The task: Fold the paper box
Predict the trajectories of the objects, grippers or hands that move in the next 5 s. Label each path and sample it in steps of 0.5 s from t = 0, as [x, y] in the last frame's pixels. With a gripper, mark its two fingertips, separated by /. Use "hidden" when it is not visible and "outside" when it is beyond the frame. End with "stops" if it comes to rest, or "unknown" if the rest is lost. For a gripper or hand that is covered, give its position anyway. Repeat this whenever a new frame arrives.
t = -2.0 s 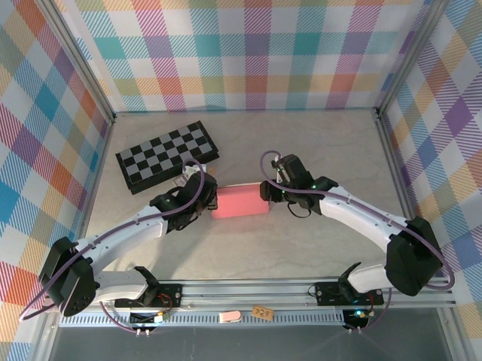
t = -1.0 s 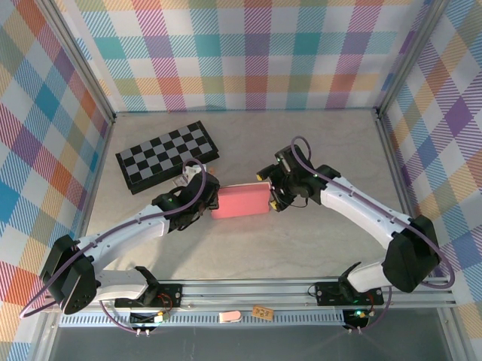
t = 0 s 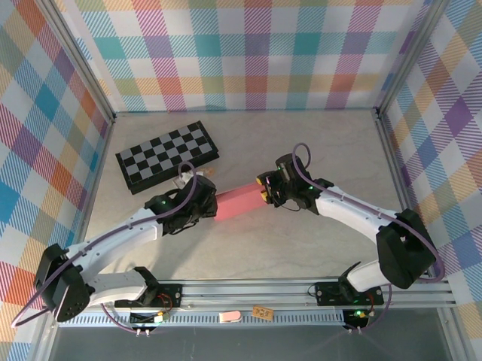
robot's left gripper: [204, 203]/[212, 203] [200, 205]/[208, 192] [212, 202]/[211, 186] [212, 201]/[211, 191] [211, 196]/[211, 196] stops
robot's right gripper: [259, 182]/[262, 192] [257, 180]/[260, 190] [257, 180]/[260, 189] [257, 179]/[260, 188] [257, 178]/[260, 187] [260, 179]/[264, 191] [268, 175]/[272, 188] [270, 176]/[274, 189] [268, 174]/[272, 185] [267, 178]/[269, 183] [267, 181]/[268, 183]

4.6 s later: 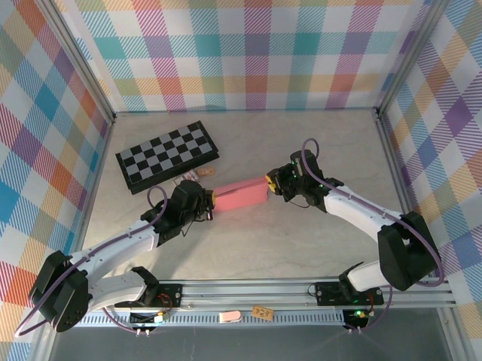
robot's right gripper: [267, 178]/[269, 183] [267, 181]/[268, 183] [267, 183]/[270, 187] [266, 181]/[272, 187] [266, 185]/[273, 193] [267, 185]/[273, 191] [267, 190]/[273, 196] [266, 179]/[271, 185] [266, 184]/[270, 188] [265, 185]/[268, 190] [262, 170]/[272, 185]

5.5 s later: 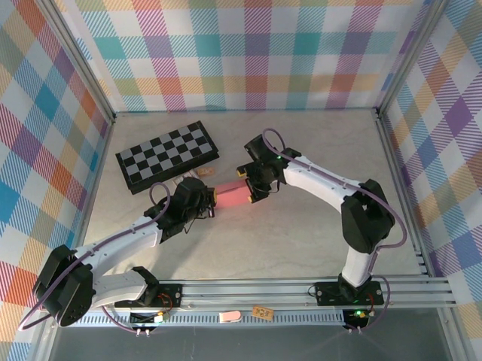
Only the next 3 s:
pink paper box: [240, 193] [245, 188] [253, 190] stops
robot's left gripper: [214, 193]/[214, 193] [217, 202]/[215, 190] [204, 210]/[203, 196] [194, 197]/[197, 183] [137, 177]/[165, 162] [136, 203]/[164, 199] [147, 187]/[173, 183]
robot's right gripper: [242, 177]/[250, 195] [249, 179]/[252, 187] [258, 184]/[266, 196] [287, 159]/[304, 180] [333, 160]/[363, 170] [320, 200]/[347, 200] [317, 177]/[341, 176]

